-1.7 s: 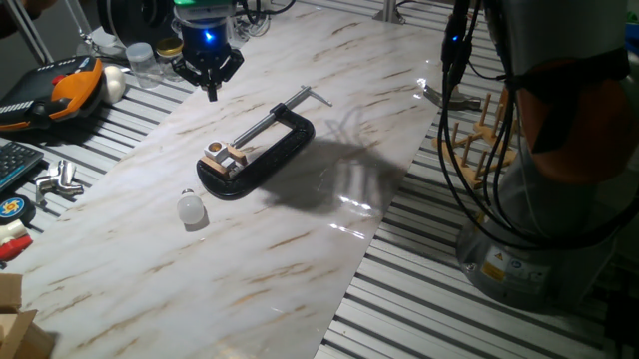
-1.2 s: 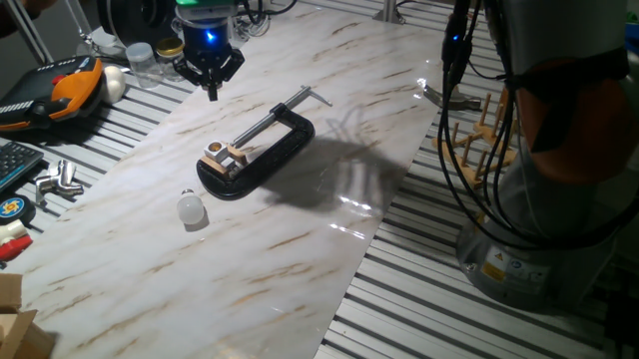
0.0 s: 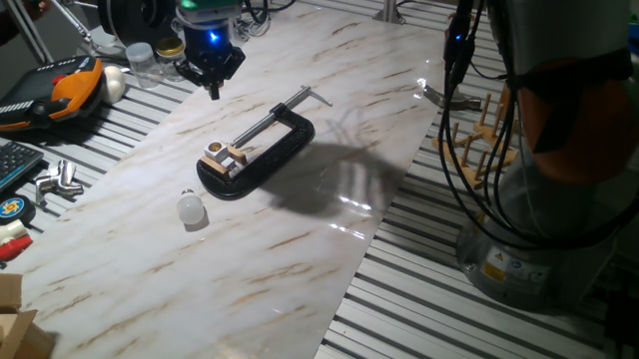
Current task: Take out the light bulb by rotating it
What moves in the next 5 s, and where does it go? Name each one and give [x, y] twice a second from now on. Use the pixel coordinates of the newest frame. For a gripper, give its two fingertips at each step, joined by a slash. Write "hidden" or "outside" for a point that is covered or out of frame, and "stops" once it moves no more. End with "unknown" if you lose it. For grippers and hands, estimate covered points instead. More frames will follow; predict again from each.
gripper: [214, 95]/[214, 95] [214, 95]/[214, 95] [217, 93]/[217, 93] [221, 93]/[221, 93] [234, 98]/[234, 98] [237, 96]/[237, 96] [241, 102]/[241, 102] [241, 103]/[241, 103] [240, 102]/[240, 102] stops

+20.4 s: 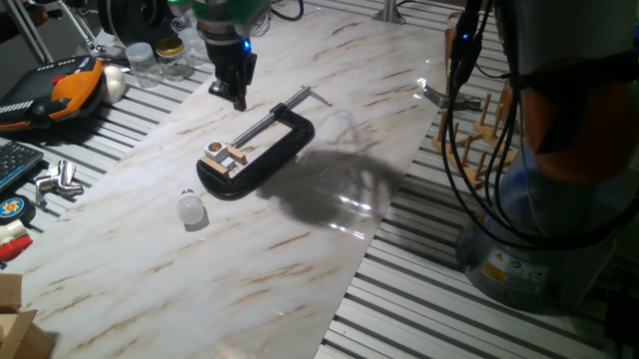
gripper: [240, 106]/[240, 106] [244, 108]/[244, 108] [252, 113]/[252, 113] stops

